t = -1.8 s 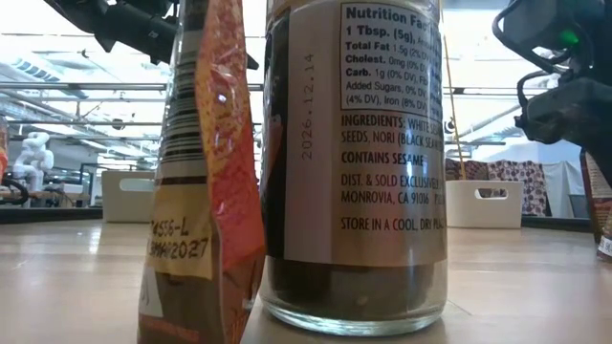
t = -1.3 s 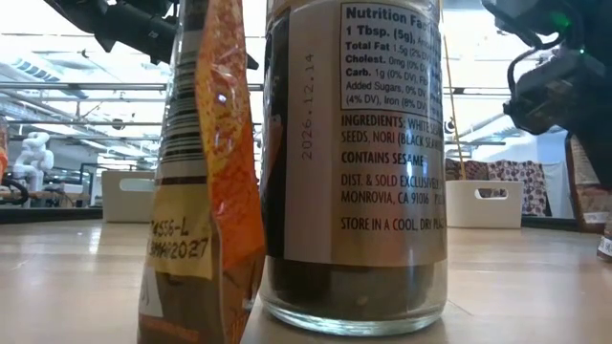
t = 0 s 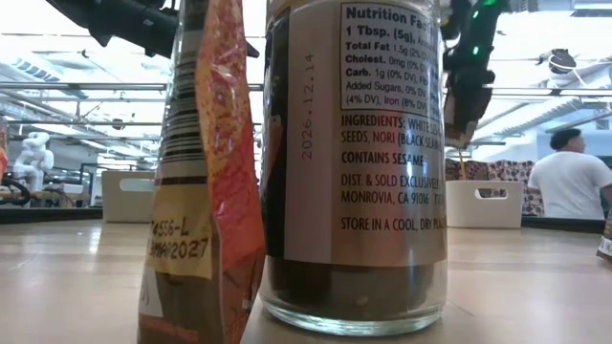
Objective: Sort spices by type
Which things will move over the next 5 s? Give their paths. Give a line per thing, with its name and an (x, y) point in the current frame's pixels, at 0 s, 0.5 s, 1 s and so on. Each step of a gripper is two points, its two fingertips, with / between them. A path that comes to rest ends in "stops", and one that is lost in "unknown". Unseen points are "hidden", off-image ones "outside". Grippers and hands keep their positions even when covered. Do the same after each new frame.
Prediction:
brown spice packet: (458, 115) (452, 166) (452, 186) stops
robot's left gripper: (253, 84)/(261, 50) (253, 84)/(261, 49) (252, 85)/(261, 52) (252, 85)/(261, 52) (252, 85)/(261, 52) (252, 85)/(261, 52) (252, 85)/(261, 51) (253, 84)/(261, 51) (254, 83)/(261, 51) (255, 75)/(255, 40) (255, 68)/(249, 31)
robot's right gripper: (457, 127)/(457, 127) (455, 168)/(454, 168) (454, 186)/(453, 186) (449, 193)/(449, 193) (449, 194)/(447, 193) (458, 191)/(454, 189) (459, 163)/(457, 160) (454, 116)/(452, 113) (471, 42)/(464, 55) outside/(551, 13) outside

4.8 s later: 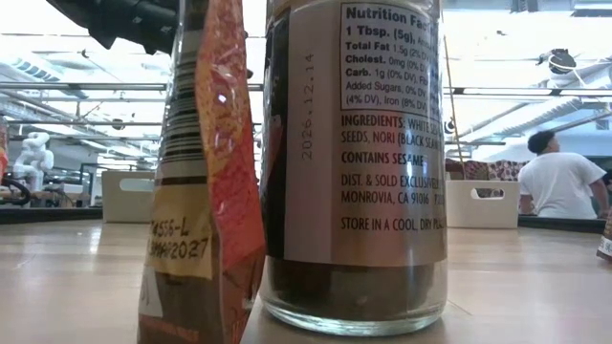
brown spice packet with white stripe: (609, 229) (609, 229) (609, 229) (609, 229) (608, 222) (603, 203) (581, 175) (512, 121) (464, 100) (447, 117) (445, 157)
robot's left gripper: (255, 69)/(250, 31) (255, 68)/(249, 31) (254, 65)/(246, 25) (253, 65)/(246, 25) (254, 65)/(246, 25) (253, 64)/(245, 24) (253, 63)/(244, 22) (253, 63)/(245, 22) (254, 73)/(255, 33) (254, 81)/(263, 47) (254, 83)/(264, 49)
robot's right gripper: outside outside outside outside (603, 166)/outside (571, 204)/(607, 204) (584, 202)/(587, 202) (508, 135)/(509, 135) (445, 111)/(446, 111) (445, 133)/(445, 133) (455, 162)/(454, 162)

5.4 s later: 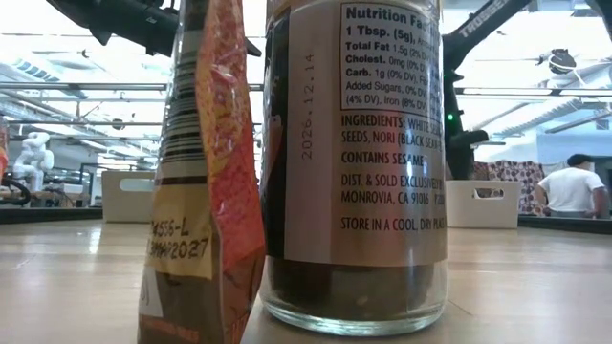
robot's left gripper: (254, 83)/(264, 49) (253, 84)/(263, 50) (253, 84)/(263, 50) (254, 84)/(263, 50) (254, 83)/(263, 49) (254, 82)/(263, 47) (251, 83)/(259, 47) (215, 95)/(215, 59) (211, 82)/(206, 52) (190, 103)/(184, 80) (124, 148)/(123, 143)
robot's right gripper: (460, 185)/(459, 185) (455, 191)/(455, 191) (457, 191)/(454, 191) (469, 187)/(464, 187) (438, 144)/(435, 143) (382, 74)/(381, 80) (327, 56)/(329, 66) (296, 98)/(303, 107) (293, 106)/(303, 114) (286, 131)/(297, 137) (287, 153)/(298, 157)

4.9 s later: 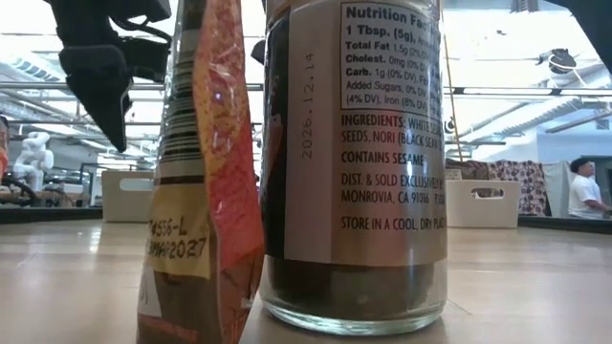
brown spice packet: hidden hidden hidden hidden hidden hidden (456, 124) (458, 160) (459, 180) (460, 187) (460, 190)
robot's left gripper: (126, 145)/(124, 139) (117, 156)/(115, 152) (118, 155)/(116, 152) (122, 155)/(120, 151) (123, 155)/(122, 150) (149, 148)/(152, 137) (158, 145)/(167, 130) (166, 141)/(181, 123) (169, 140)/(185, 121) (174, 137)/(191, 117) (174, 137)/(190, 118)
robot's right gripper: (284, 147)/(296, 152) (290, 170)/(300, 173) (295, 183)/(296, 183) (300, 159)/(300, 159) (347, 105)/(347, 105) (407, 90)/(407, 90) (449, 134)/(449, 134) (447, 165)/(447, 165) (451, 187)/(451, 187) (449, 187)/(448, 187) (454, 177)/(449, 176)

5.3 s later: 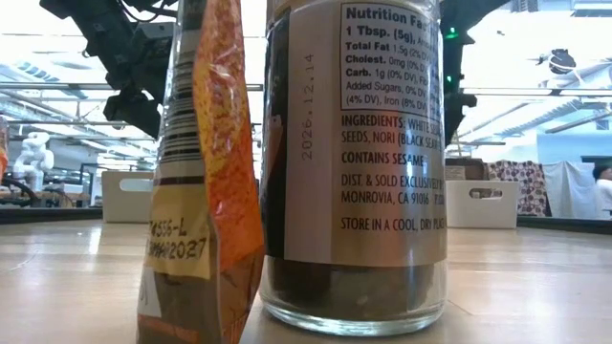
orange-red spice packet: (2, 156) (2, 156) (2, 156) (2, 156) (2, 156) (2, 161) (80, 124) (177, 75) (254, 36) hidden hidden
robot's left gripper: (174, 137)/(190, 118) (176, 137)/(189, 118) (160, 103)/(174, 71) outside/(26, 36) outside/(14, 102) outside/(6, 139) outside (159, 67)/(159, 66) (267, 38)/(267, 38) (318, 118)/(318, 118) (318, 159)/(317, 159)
robot's right gripper: (441, 151)/(436, 150) (406, 99)/(403, 104) (378, 61)/(372, 70) (363, 51)/(355, 58) (367, 53)/(358, 60) (372, 56)/(362, 62) (371, 55)/(363, 63) (383, 59)/(375, 68) (418, 50)/(412, 63) (449, 3)/(448, 19) (459, 24)/(461, 38)

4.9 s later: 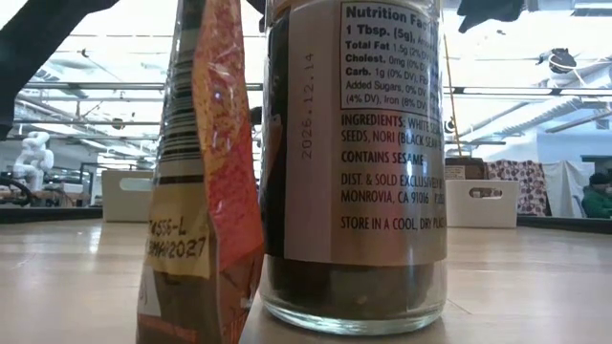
robot's left gripper: (317, 159)/(317, 159) (319, 159)/(318, 159) (327, 152)/(311, 157) (326, 94)/(313, 98) (271, 27)/(268, 24) (213, 26)/(211, 19) (216, 45)/(214, 39) (221, 42)/(219, 37) (225, 40)/(223, 34) (228, 37)/(226, 32) (234, 33)/(232, 27)
robot's right gripper: (460, 17)/(461, 31) (453, 30)/(454, 43) (453, 29)/(453, 43) (452, 27)/(452, 40) (413, 6)/(410, 16) (342, 67)/(344, 75) (322, 122)/(329, 134) (317, 165)/(327, 172) (318, 170)/(319, 170) (367, 121)/(367, 121) (357, 92)/(357, 92)

